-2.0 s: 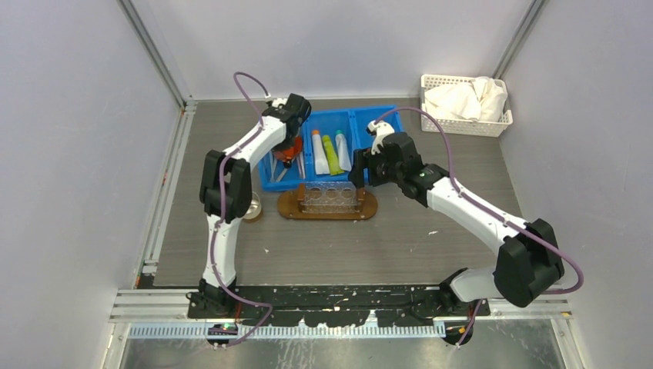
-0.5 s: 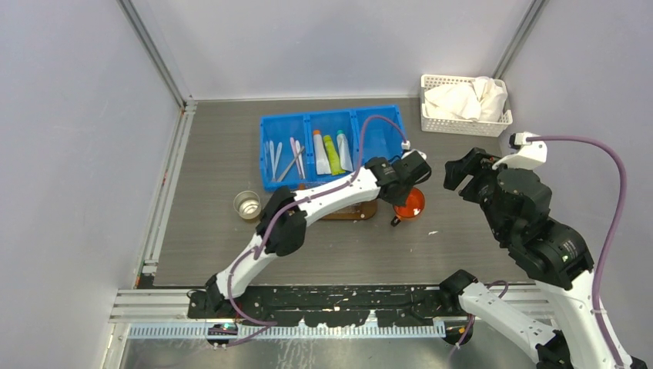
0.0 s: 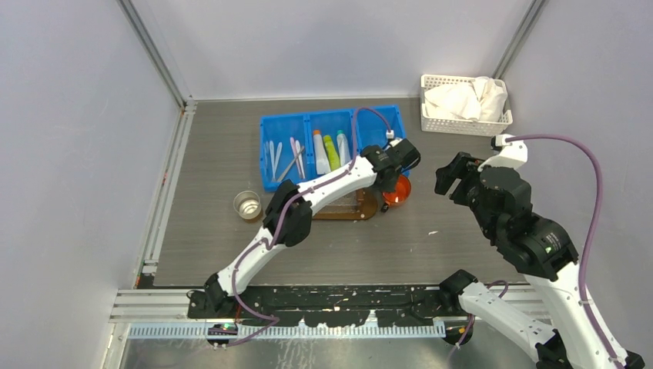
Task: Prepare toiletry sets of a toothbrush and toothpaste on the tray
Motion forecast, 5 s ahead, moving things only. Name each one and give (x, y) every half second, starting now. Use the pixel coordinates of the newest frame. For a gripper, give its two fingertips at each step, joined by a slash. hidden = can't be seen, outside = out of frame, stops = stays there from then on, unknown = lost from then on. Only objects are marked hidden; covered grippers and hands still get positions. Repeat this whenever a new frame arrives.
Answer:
green toothpaste tube: (332, 154) (332, 154) (332, 154) (332, 154) (332, 154) (340, 154) (343, 154) (347, 148) (351, 113) (343, 173) (333, 189)
blue compartment bin: (333, 147) (333, 147) (333, 147) (333, 147) (333, 147) (341, 147) (345, 147) stops
robot's left gripper: (381, 188)/(384, 190) (376, 187)/(390, 192) (344, 140)/(365, 144) (293, 153)/(313, 154) (278, 155)/(307, 154) (277, 158)/(303, 156) (276, 157)/(302, 156) (276, 156)/(301, 154) (284, 153)/(307, 151) (302, 175)/(319, 163) (301, 187)/(314, 168)
robot's right gripper: (438, 169)/(465, 176) (430, 169)/(456, 175) (411, 170)/(437, 174) (355, 148)/(375, 146) (327, 140)/(344, 137) (336, 154)/(349, 151) (339, 154)/(349, 152) (344, 154)/(351, 152) (344, 105)/(351, 105) (336, 174)/(342, 173) (325, 190)/(331, 188)

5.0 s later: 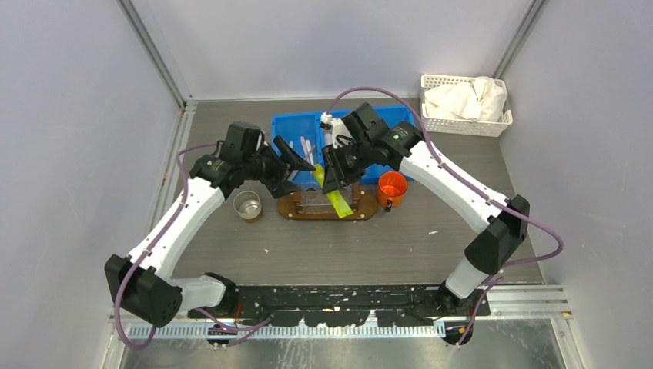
green toothpaste tube: (332, 191) (327, 196) (324, 196) (329, 172) (326, 183) (322, 190) (322, 184) hidden hidden hidden hidden
robot's left gripper: (301, 187)/(314, 169) (311, 188)/(314, 183) (312, 188)/(317, 180) (319, 171)/(322, 162) (317, 182)/(321, 173) (314, 190)/(319, 182) (308, 189)/(317, 174) (276, 159)/(288, 149) (256, 166)/(271, 159) (264, 175)/(279, 169) (266, 178)/(280, 173)
robot's right gripper: (324, 191)/(330, 189) (313, 199)/(319, 196) (314, 196)/(329, 186) (352, 197)/(377, 174) (340, 202)/(363, 175) (335, 198)/(337, 194) (336, 196)/(339, 193) (337, 166)/(341, 163) (348, 169)/(352, 168) (358, 193)/(361, 191) (347, 195)/(350, 194)

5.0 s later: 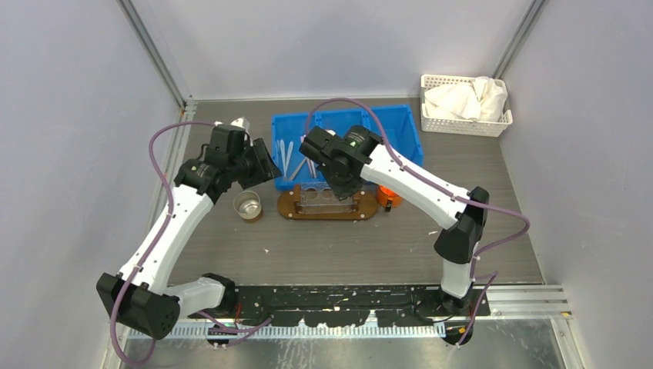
robot's left gripper: (266, 178)/(280, 173) (266, 179)/(280, 173) (266, 180)/(280, 175) (267, 180)/(281, 175) (268, 179)/(282, 174) (269, 181)/(283, 175) (269, 181)/(283, 176) (269, 181)/(283, 176) (270, 181)/(283, 175) (299, 131)/(311, 129) (343, 143)/(354, 145)
robot's right gripper: (346, 196)/(349, 194) (347, 190)/(350, 188) (347, 194)/(349, 193) (347, 196)/(350, 194) (348, 193)/(351, 192) (345, 188)/(352, 185) (345, 185)/(351, 182) (347, 175)/(349, 174) (340, 182)/(357, 174) (361, 149)/(390, 142) (376, 183)/(404, 176)

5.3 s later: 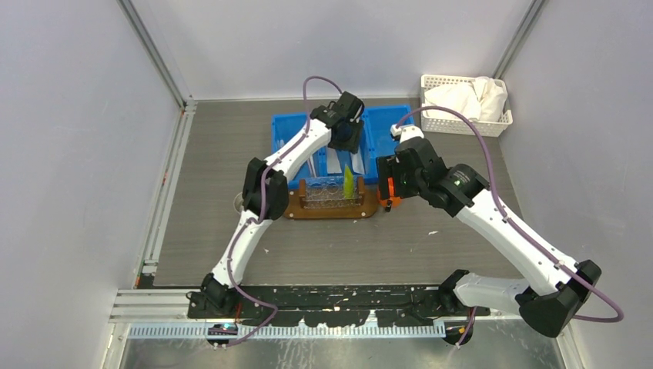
white toothpaste tube with teal cap: (355, 153) (355, 153) (352, 152) (347, 140) (346, 109) (318, 133) (304, 142) (295, 146) stops
robot's left gripper: (342, 150)/(355, 152) (347, 155)/(364, 156) (350, 156)/(355, 156) (346, 150)/(349, 149) (351, 105)/(354, 104) (321, 141)/(323, 140) (293, 140)/(294, 138) (298, 150)/(299, 148) stops
robot's right gripper: (381, 187)/(408, 181) (379, 193)/(404, 188) (378, 194)/(402, 189) (375, 196)/(398, 191) (373, 192)/(395, 188) (341, 181)/(351, 182) (307, 186)/(316, 182) (305, 170)/(316, 166) (302, 167)/(313, 163) (309, 168)/(321, 165) (313, 161)/(324, 159)

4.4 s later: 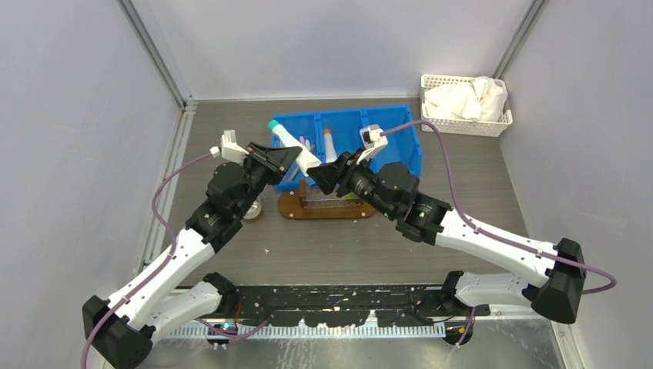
white toothpaste tube with teal cap: (294, 146) (295, 145) (300, 146) (315, 144) (333, 139) (341, 149) (338, 161) (334, 174) (328, 180) (322, 183) (320, 185)
robot's left gripper: (297, 150)/(299, 148) (299, 148)/(300, 145) (304, 150)/(306, 148) (305, 153)/(310, 146) (291, 145)/(308, 132) (277, 152)/(304, 145) (275, 166)/(303, 161) (276, 172)/(303, 167) (276, 173)/(302, 167) stops
robot's right gripper: (309, 168)/(320, 165) (313, 162)/(324, 160) (311, 161)/(318, 159) (314, 160)/(314, 160) (338, 143)/(338, 143) (349, 166)/(349, 166) (342, 176)/(342, 176) (334, 181)/(334, 181) (329, 182)/(329, 182) (324, 183)/(324, 183) (321, 187)/(321, 187)

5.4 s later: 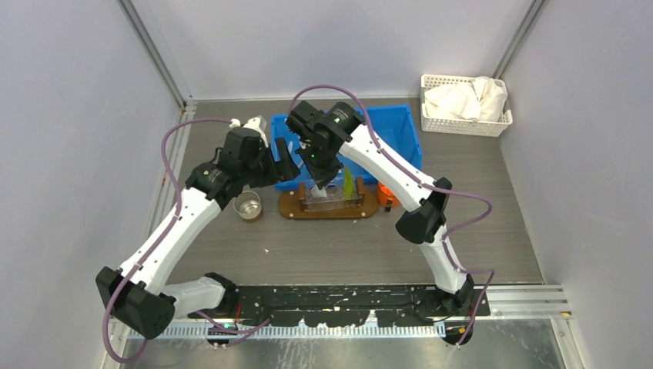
robot's left gripper: (273, 176)/(298, 170) (272, 175)/(297, 169) (272, 175)/(297, 170) (273, 178)/(297, 172) (274, 178)/(298, 172) (274, 178)/(298, 172) (274, 179)/(297, 174) (275, 180)/(297, 174) (278, 165)/(301, 160) (329, 121)/(337, 120) (332, 144)/(341, 144)
robot's right gripper: (321, 187)/(321, 187) (321, 183)/(321, 183) (320, 185)/(320, 184) (321, 184)/(321, 184) (318, 182)/(321, 181) (314, 178)/(316, 178) (308, 174)/(311, 173) (304, 176)/(312, 173) (310, 161)/(323, 157) (374, 144)/(394, 142) (377, 168)/(395, 167)

